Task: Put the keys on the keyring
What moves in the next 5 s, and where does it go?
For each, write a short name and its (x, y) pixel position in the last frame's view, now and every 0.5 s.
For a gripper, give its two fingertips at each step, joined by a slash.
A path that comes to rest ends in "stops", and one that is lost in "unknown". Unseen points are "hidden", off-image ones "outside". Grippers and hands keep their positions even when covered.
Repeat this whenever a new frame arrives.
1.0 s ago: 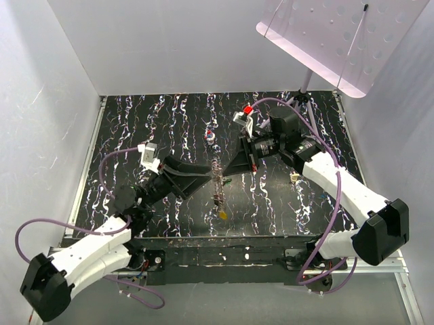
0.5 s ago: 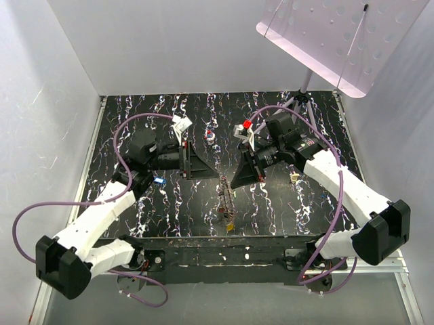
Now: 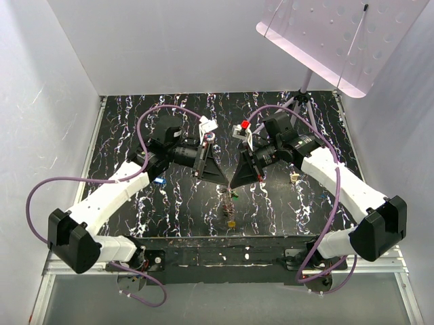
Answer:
large metal keyring with tagged keys: (229, 204) (229, 203) (227, 205) (228, 205) (227, 204) (218, 187) (210, 170) (213, 173) (216, 175) (214, 171) (212, 175)
robot's left gripper: (227, 182)/(229, 183) (226, 181)/(228, 182) (229, 185)/(230, 185) (229, 186)/(230, 186) (230, 186)/(230, 187) (215, 172)/(215, 172) (208, 154)/(208, 154) stops
robot's right gripper: (230, 186)/(230, 186) (230, 186)/(230, 186) (229, 186)/(229, 186) (229, 187)/(229, 187) (229, 188)/(229, 187) (236, 177)/(232, 171) (226, 154)/(224, 150) (219, 150)/(217, 147) (217, 154)/(217, 151) (216, 156)/(216, 155) (217, 160)/(217, 160)

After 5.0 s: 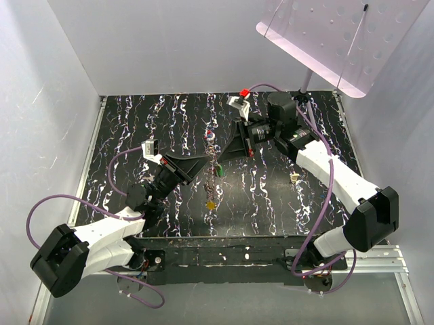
large metal keyring with tagged keys: (212, 175) (213, 178) (210, 177) (205, 172) (200, 167) (192, 149) (183, 128) (181, 123) stops
robot's left gripper: (210, 155)/(210, 155) (212, 157)/(212, 157) (215, 163)/(215, 163) (214, 172)/(214, 173) (199, 149)/(200, 149) (171, 122)/(172, 122) (168, 116)/(177, 111) (129, 114)/(149, 108) (138, 152)/(158, 147) (142, 161)/(161, 156) (141, 161)/(161, 156)
robot's right gripper: (217, 160)/(217, 160) (216, 163)/(216, 163) (218, 166)/(217, 165) (227, 162)/(225, 160) (241, 176)/(242, 166) (254, 184)/(258, 172) (259, 181)/(265, 168) (265, 175)/(277, 165) (279, 171)/(296, 164) (290, 168)/(311, 162) (293, 166)/(315, 162)

